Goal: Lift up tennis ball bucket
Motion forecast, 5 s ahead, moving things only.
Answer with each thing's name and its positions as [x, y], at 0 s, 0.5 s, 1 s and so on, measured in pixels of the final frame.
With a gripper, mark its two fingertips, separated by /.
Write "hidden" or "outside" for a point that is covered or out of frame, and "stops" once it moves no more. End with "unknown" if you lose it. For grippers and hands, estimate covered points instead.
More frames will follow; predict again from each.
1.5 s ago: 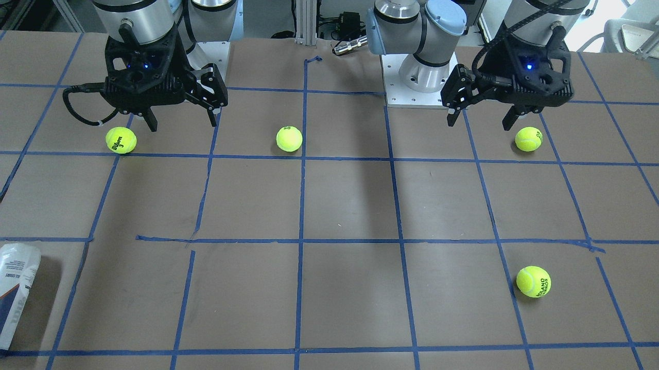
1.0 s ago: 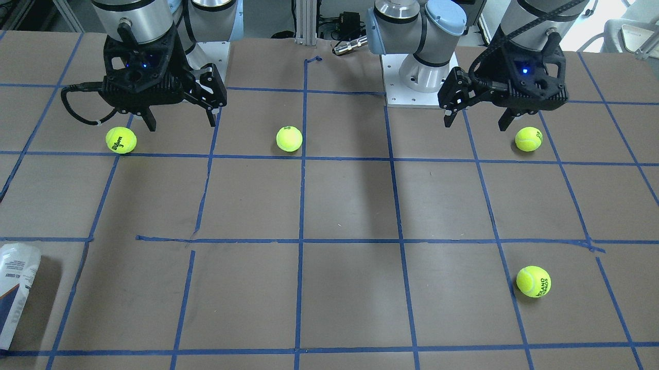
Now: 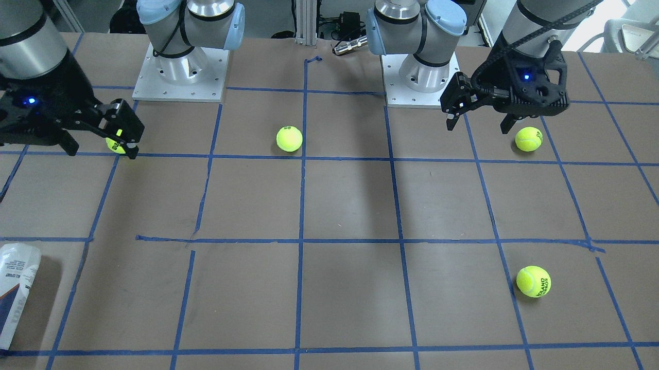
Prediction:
white and blue tennis ball can: [6, 296] [6, 296] [6, 296] [5, 296] [4, 296] [7, 297] [14, 300] [43, 304] [170, 306] [269, 299] [332, 280]
robot's left gripper: [499, 131]/[450, 129] [499, 131]/[449, 128] [485, 133]/[437, 127] [483, 133]/[436, 127] [483, 136]/[436, 131] [483, 137]/[436, 132] [483, 137]/[436, 132] [485, 132]/[438, 128] [496, 130]/[448, 128] [503, 132]/[454, 131] [528, 134]/[481, 136]
robot's right gripper: [130, 158]/[75, 155] [66, 210]/[16, 202] [28, 256]/outside [16, 287]/outside [26, 291]/outside [32, 290]/outside [33, 290]/outside [66, 289]/[29, 296] [172, 287]/[136, 304] [272, 273]/[246, 298] [329, 263]/[313, 290]

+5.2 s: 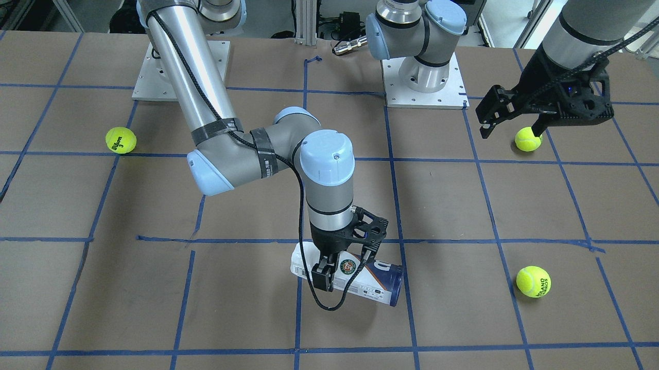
white and blue tennis ball can: [346, 274] [355, 277] [362, 279] [357, 280] [352, 281] stops
robot's left gripper: [531, 134]/[484, 136] [530, 133]/[483, 136] [530, 135]/[483, 138] [532, 140]/[485, 144] [532, 141]/[485, 144] [533, 141]/[486, 144] [531, 150]/[485, 154] [512, 182]/[469, 182] [491, 206]/[452, 205] [473, 222]/[437, 219] [450, 240]/[419, 236]
robot's right gripper: [342, 259]/[329, 286] [355, 256]/[344, 283] [354, 268]/[347, 294] [346, 274]/[347, 301] [338, 271]/[341, 298] [338, 262]/[342, 296] [319, 250]/[314, 286] [263, 233]/[230, 265] [205, 199]/[152, 225] [190, 157]/[129, 172] [196, 136]/[136, 142]

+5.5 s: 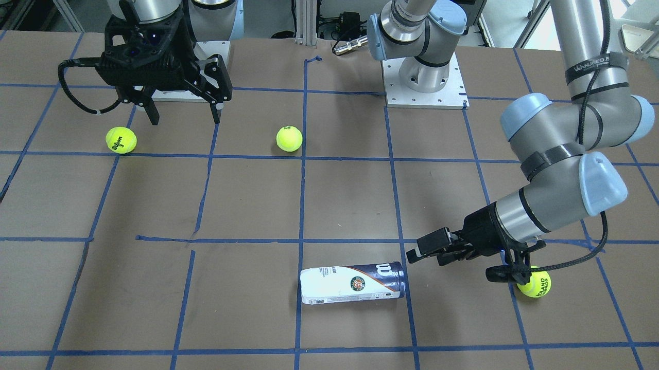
white and blue tennis ball can: [352, 283] [352, 283] [352, 283] [352, 283] [347, 284] [342, 286] [362, 284] [383, 283] [397, 283] [396, 288] [394, 292]
robot's left gripper: [437, 261]/[409, 258] [431, 271]/[404, 270] [423, 274]/[398, 274] [408, 280]/[385, 280] [394, 280]/[370, 279] [381, 279]/[367, 281] [387, 287]/[384, 288] [407, 292]/[407, 292] [401, 282]/[401, 282] [395, 290]/[395, 290] [390, 292]/[390, 292]
robot's right gripper: [215, 121]/[159, 123] [218, 118]/[164, 118] [214, 120]/[158, 119] [196, 124]/[140, 122] [190, 125]/[134, 122] stops

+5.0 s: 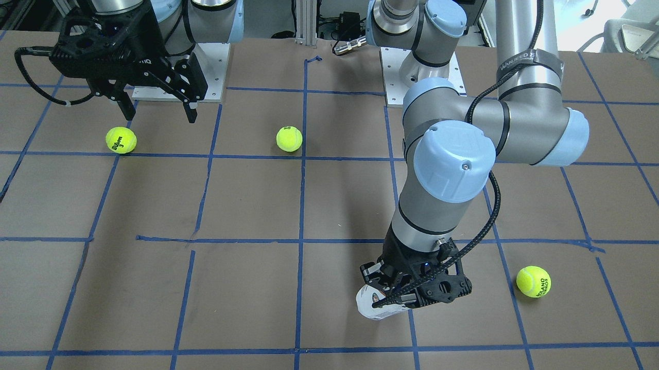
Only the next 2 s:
white and blue tennis ball can: [394, 292] [390, 284] [386, 275] stops
robot's left gripper: [390, 292]/[390, 292] [384, 280]/[384, 280] [373, 276]/[373, 276] [382, 262]/[344, 271] [402, 212]/[350, 218]

